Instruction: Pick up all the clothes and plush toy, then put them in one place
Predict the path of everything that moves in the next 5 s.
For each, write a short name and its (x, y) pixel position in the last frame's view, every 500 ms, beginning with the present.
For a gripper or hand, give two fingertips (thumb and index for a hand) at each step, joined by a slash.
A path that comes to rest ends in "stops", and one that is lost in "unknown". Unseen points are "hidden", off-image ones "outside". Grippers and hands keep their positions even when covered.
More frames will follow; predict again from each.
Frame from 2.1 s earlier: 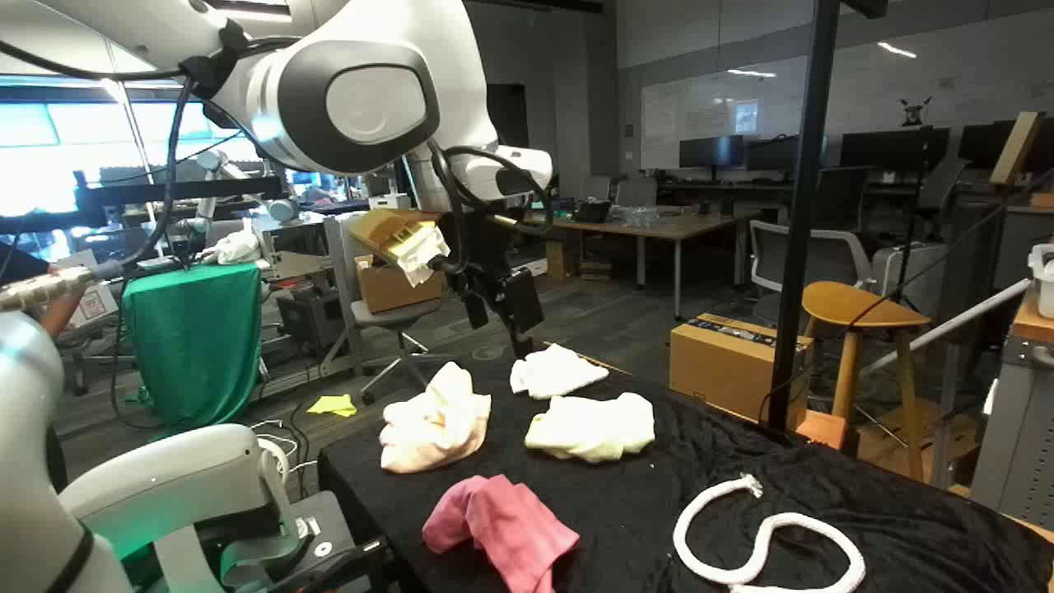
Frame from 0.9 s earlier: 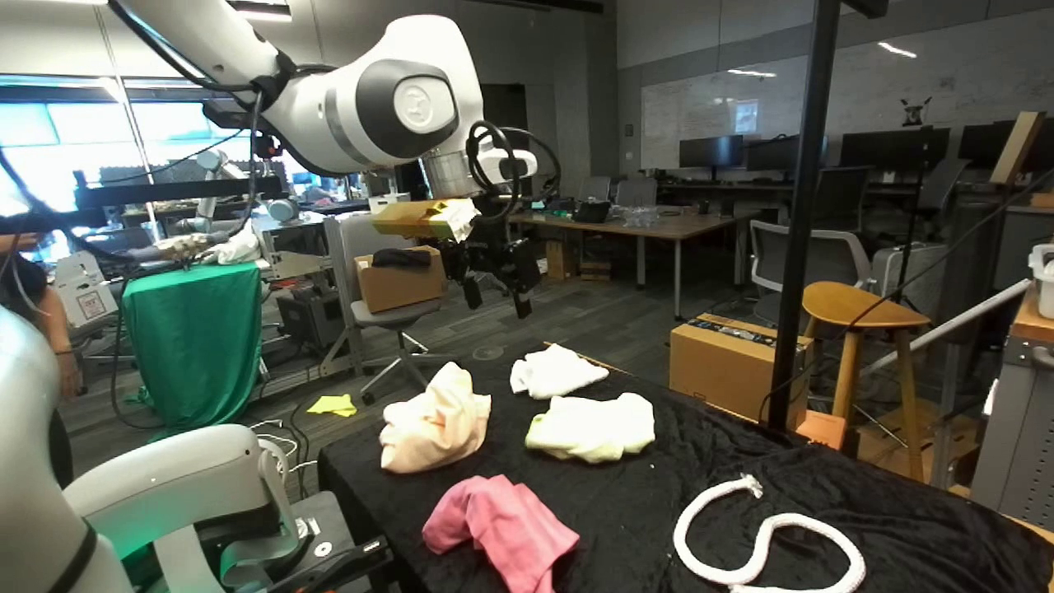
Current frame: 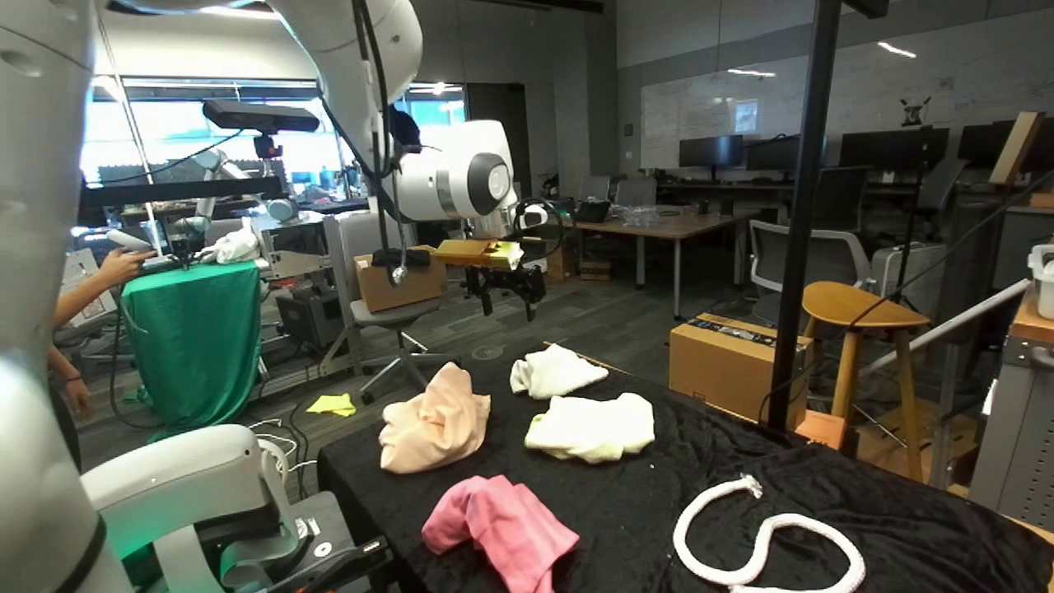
white towel: (555, 372) (555, 372) (555, 372) (555, 372) (555, 372) (555, 370) (560, 355) (592, 340) (668, 350) (758, 371) (755, 411)
human hand on the right: (128, 249)/(153, 254) (151, 267)/(176, 272) outside outside outside outside outside outside outside outside outside
gripper: (531, 318)/(491, 314) (538, 332)/(501, 328) (550, 346)/(518, 338) (554, 359)/(524, 350) (550, 366)/(529, 359) (546, 361)/(542, 360) (569, 328)/(567, 328) (604, 283)/(602, 283) (665, 277)/(663, 276) (746, 275)/(743, 274) (762, 299)/(760, 298)

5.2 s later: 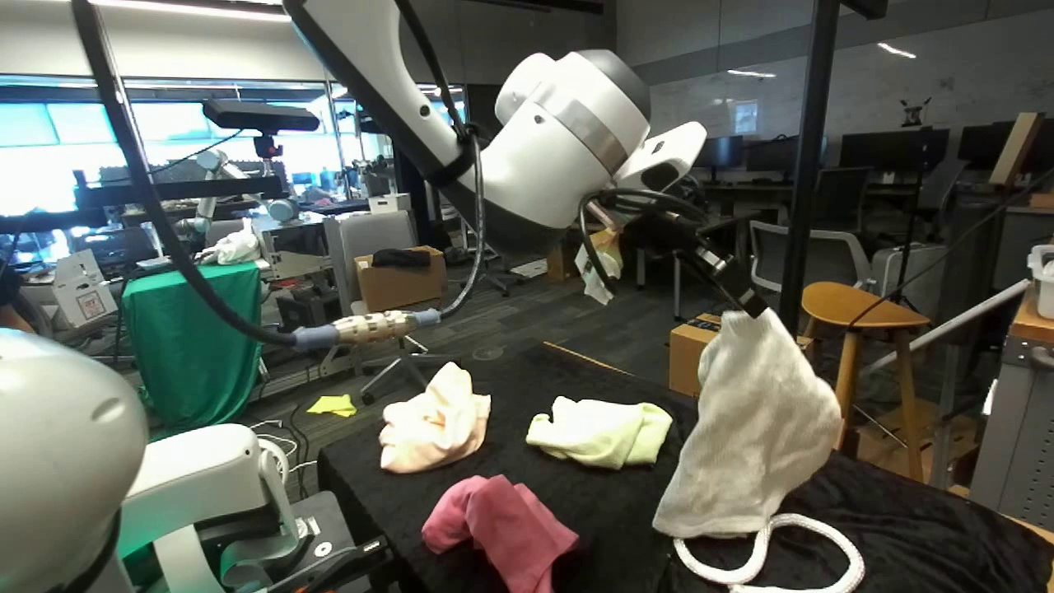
white towel: (751, 428) (749, 501) stops
gripper: (761, 308)/(752, 304) (748, 366)/(721, 343) (710, 496)/(686, 443) (710, 588)/(688, 507) outside/(661, 530) outside/(665, 520) outside/(728, 547) outside/(748, 591) outside outside outside

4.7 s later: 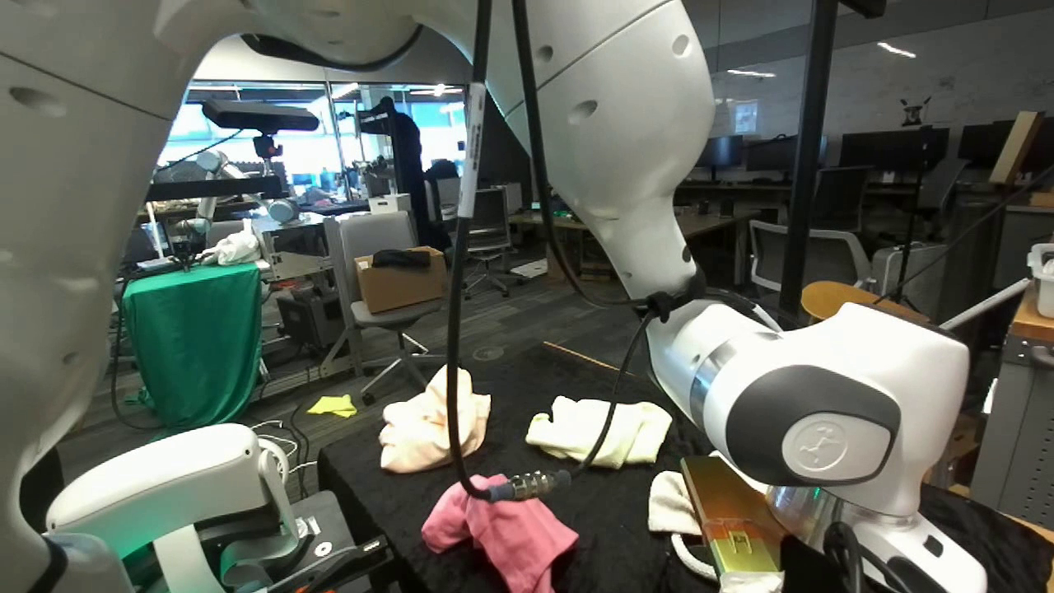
red plush radish with green leaves: hidden hidden hidden (744, 478) (726, 472) (714, 474) (714, 483) stops
gripper: outside outside outside (738, 470)/(730, 463) (694, 438)/(688, 432) (703, 457)/(683, 439) (716, 457)/(675, 423) (683, 439)/(645, 408) (623, 413)/(584, 389) (618, 407)/(576, 388) (635, 417)/(592, 398)

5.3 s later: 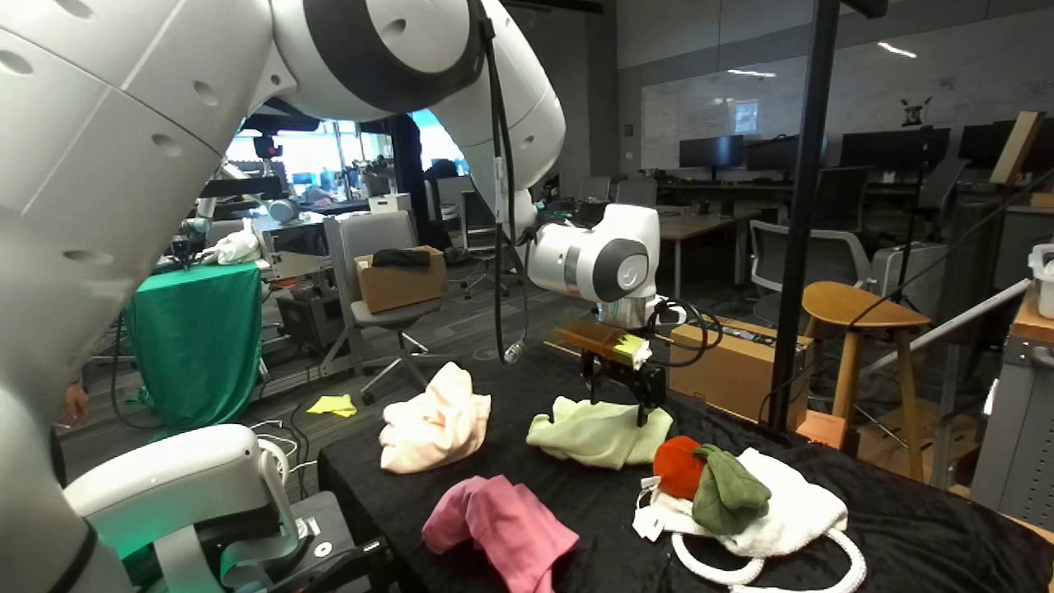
light green cloth: (601, 432) (601, 433) (600, 433) (599, 430) (596, 425) (602, 413) (621, 405) (652, 387) (680, 405) (679, 460) (679, 460)
gripper: (642, 423)/(598, 404) (648, 440)/(604, 419) (645, 427)/(604, 409) (628, 427)/(613, 419) (619, 410)/(615, 408) (619, 385)/(616, 383) (626, 353)/(622, 350) (667, 314)/(663, 312) (700, 325)/(695, 322) (721, 348)/(691, 327) (683, 376)/(639, 342)

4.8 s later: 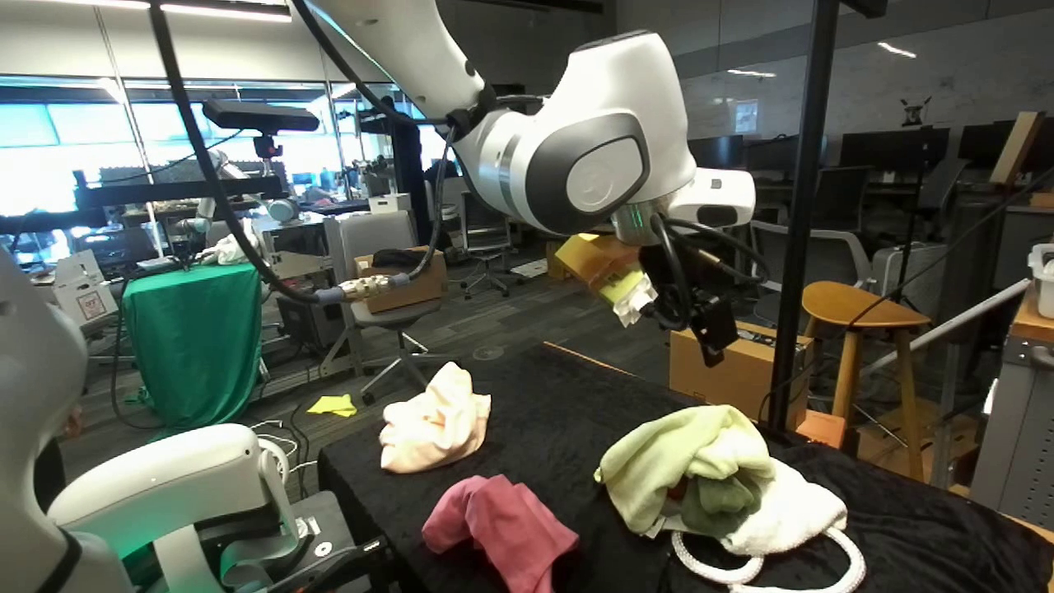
pink cloth: (501, 529) (501, 529) (501, 529) (501, 529) (501, 530) (501, 530) (499, 530) (505, 522) (564, 476) (623, 430) (668, 418)
gripper: (714, 361)/(670, 329) (628, 401)/(587, 365) (567, 467)/(529, 421) (530, 518)/(496, 466) (509, 526)/(476, 475) (512, 531)/(478, 479) (507, 524)/(487, 494) (505, 508)/(500, 501) (544, 464)/(538, 458) (610, 409)/(604, 403) (660, 382)/(655, 376)

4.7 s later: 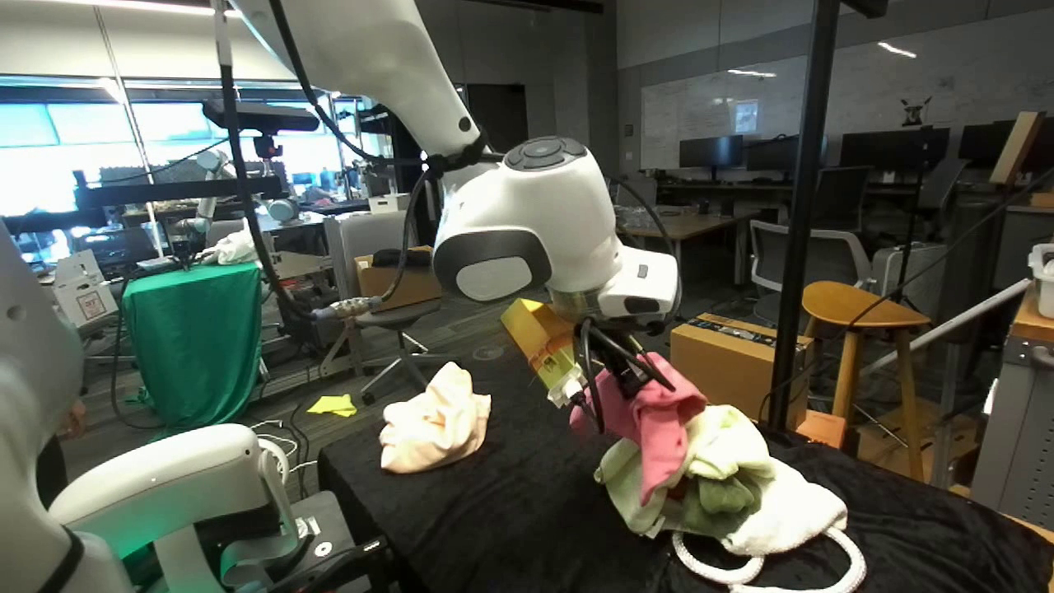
red plush radish with green leaves: (710, 488) (710, 488) (710, 489) (710, 489) (709, 490) (707, 498) (704, 506) stops
light green cloth: (679, 461) (679, 465) (680, 469) (680, 469) (680, 469) (676, 476) (673, 483) stops
pink cloth: (642, 415) (681, 420) (720, 425) (704, 414) (690, 407) (686, 428) (683, 450) (681, 467) (681, 461) stops
gripper: (630, 394)/(625, 388) (675, 397)/(669, 392) (709, 395)/(702, 390) (682, 369)/(675, 365) (687, 380)/(680, 376) (686, 419)/(680, 415) (677, 452)/(671, 447) (686, 454)/(664, 437) (701, 428)/(654, 398) (653, 395)/(605, 373) (578, 390)/(527, 378)

